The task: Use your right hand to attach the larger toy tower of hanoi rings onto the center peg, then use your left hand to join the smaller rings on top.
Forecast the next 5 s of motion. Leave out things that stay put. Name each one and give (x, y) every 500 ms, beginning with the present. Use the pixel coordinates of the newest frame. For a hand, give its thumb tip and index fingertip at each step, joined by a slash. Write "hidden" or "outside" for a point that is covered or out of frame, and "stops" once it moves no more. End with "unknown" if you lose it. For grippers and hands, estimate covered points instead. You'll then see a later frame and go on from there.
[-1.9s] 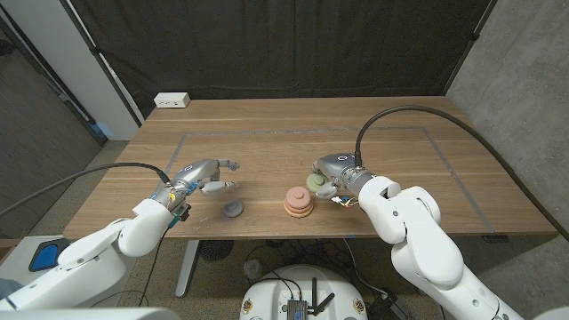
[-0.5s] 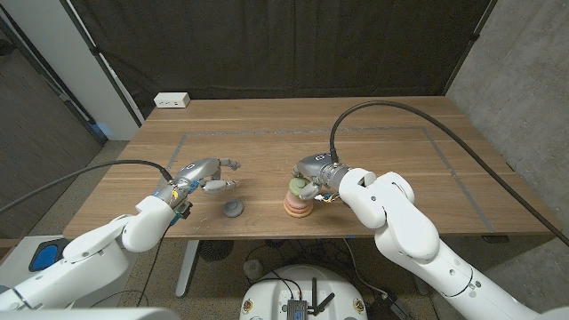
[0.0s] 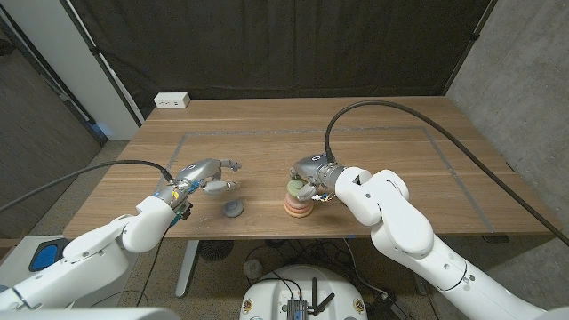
right hand: (298, 198)/(293, 178) (298, 199)/(293, 179) (299, 201)/(294, 180) (299, 202)/(294, 182) (299, 203)/(294, 183) (299, 204)/(294, 184) (300, 204)/(295, 183) (300, 204)/(296, 182) (303, 202)/(300, 180) (308, 199)/(306, 177) (313, 196)/(312, 174)

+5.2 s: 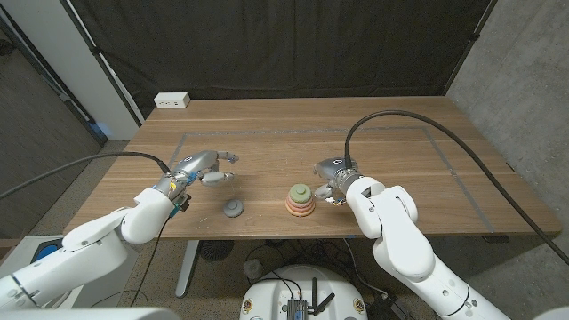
left hand: (235, 176)/(237, 158) (238, 172)/(240, 155) (244, 172)/(244, 155) (243, 170)/(243, 153) (242, 171)/(241, 154) (240, 174)/(240, 155) (237, 177)/(241, 156) (235, 180)/(243, 158) (237, 185)/(247, 163) (233, 193)/(246, 169) (230, 202)/(245, 176)
right hand: (315, 195)/(315, 172) (328, 190)/(328, 167) (339, 188)/(340, 164) (348, 187)/(349, 163) (355, 185)/(357, 162) (359, 185)/(361, 162) stops

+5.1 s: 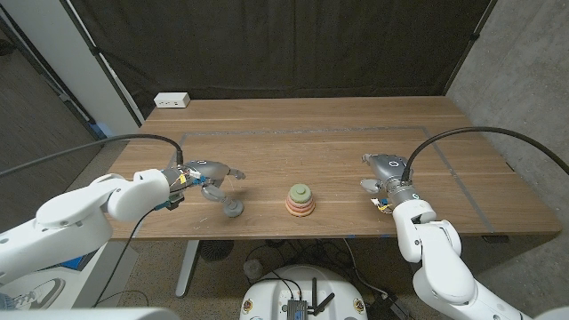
left hand: (229, 204)/(244, 177) (228, 210)/(244, 183) (228, 214)/(243, 186) (228, 216)/(242, 190) (228, 219)/(241, 192) (229, 220)/(240, 195) (230, 221)/(239, 197) stops

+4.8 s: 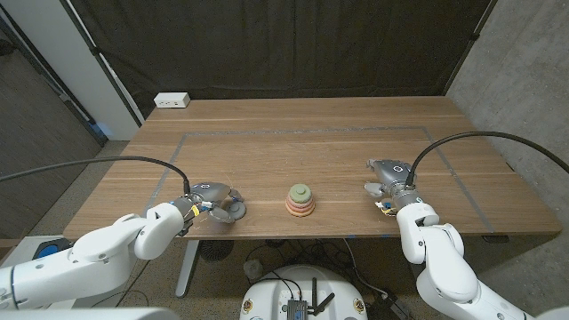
gray-blue ring: (236, 210) (234, 209) (234, 206) (233, 201) (234, 194) (235, 188) (237, 183) (243, 179) (253, 175) (265, 173) (277, 174)
left hand: (232, 221)/(242, 200) (231, 220)/(240, 199) (230, 217)/(239, 196) (229, 211)/(238, 191) (229, 204)/(239, 185) (230, 197)/(241, 180) (231, 191)/(244, 175) (235, 187)/(251, 171) (245, 183)/(261, 167) (257, 180)/(273, 165) (269, 181)/(285, 166)

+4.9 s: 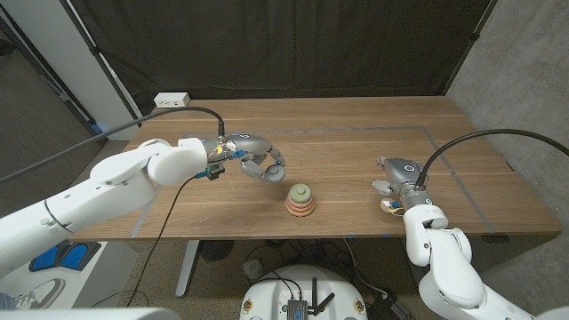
gray-blue ring: (275, 173) (285, 176) (294, 180) (297, 184) (299, 186) stops
left hand: (267, 180)/(283, 165) (277, 182)/(294, 168) (285, 185)/(303, 172) (289, 189)/(307, 177) (292, 191)/(309, 179) (293, 193)/(310, 180) (293, 194)/(310, 180) (293, 195)/(310, 181) (293, 195)/(311, 182) (291, 194)/(309, 181) (285, 193)/(302, 177)

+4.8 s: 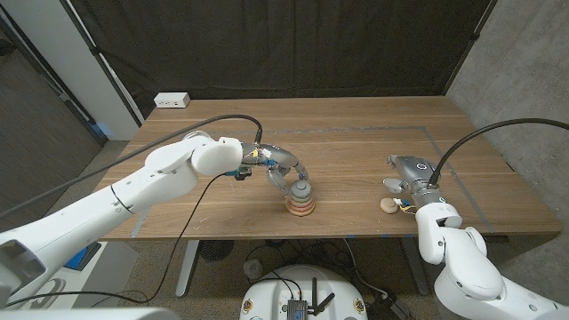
left hand: (288, 194)/(307, 179) (281, 192)/(296, 175) (273, 189)/(285, 172) (266, 188)/(275, 168) (258, 184)/(266, 164) (250, 180)/(259, 161) (247, 178)/(254, 159) (245, 178)/(250, 159) (245, 178)/(248, 159) (245, 175)/(247, 156) (248, 173)/(249, 154)
right hand: (383, 181)/(388, 162) (381, 180)/(385, 161) (379, 179)/(383, 160) (378, 179)/(381, 159) (379, 179)/(383, 159) (380, 179)/(384, 160) (380, 180)/(383, 161) (382, 183)/(385, 163) (385, 188)/(389, 167) (388, 194)/(392, 172) (389, 201)/(394, 177)

